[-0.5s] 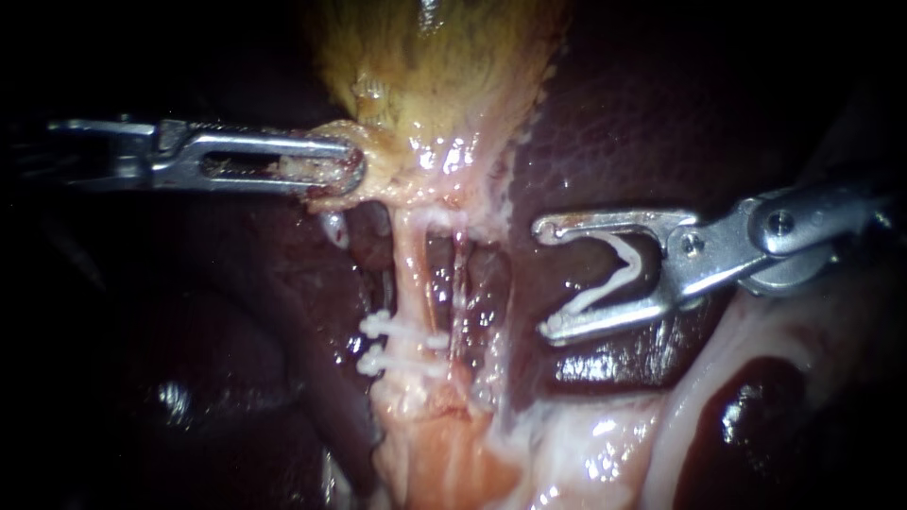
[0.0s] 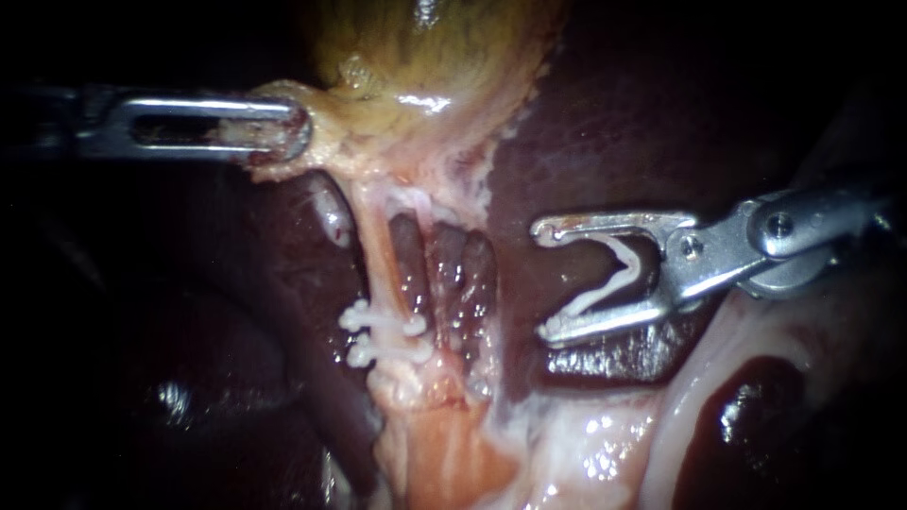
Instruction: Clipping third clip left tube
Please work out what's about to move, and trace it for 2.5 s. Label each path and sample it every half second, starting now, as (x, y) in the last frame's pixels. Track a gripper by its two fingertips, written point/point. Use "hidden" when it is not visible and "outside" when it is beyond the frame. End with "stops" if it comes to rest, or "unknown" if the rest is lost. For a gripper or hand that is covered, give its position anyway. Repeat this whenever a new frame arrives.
white surgical clip: (595, 272) (550, 273) (471, 267) (419, 262) (385, 256) (351, 251)
left gripper: (310, 130)/(305, 118) (283, 120)/(278, 109) (288, 123)/(283, 112) stops
right gripper: (534, 228)/(541, 336) (489, 229)/(492, 339) (417, 228)/(410, 323) (367, 227)/(356, 311) (332, 225)/(320, 302) (296, 222)/(285, 292)

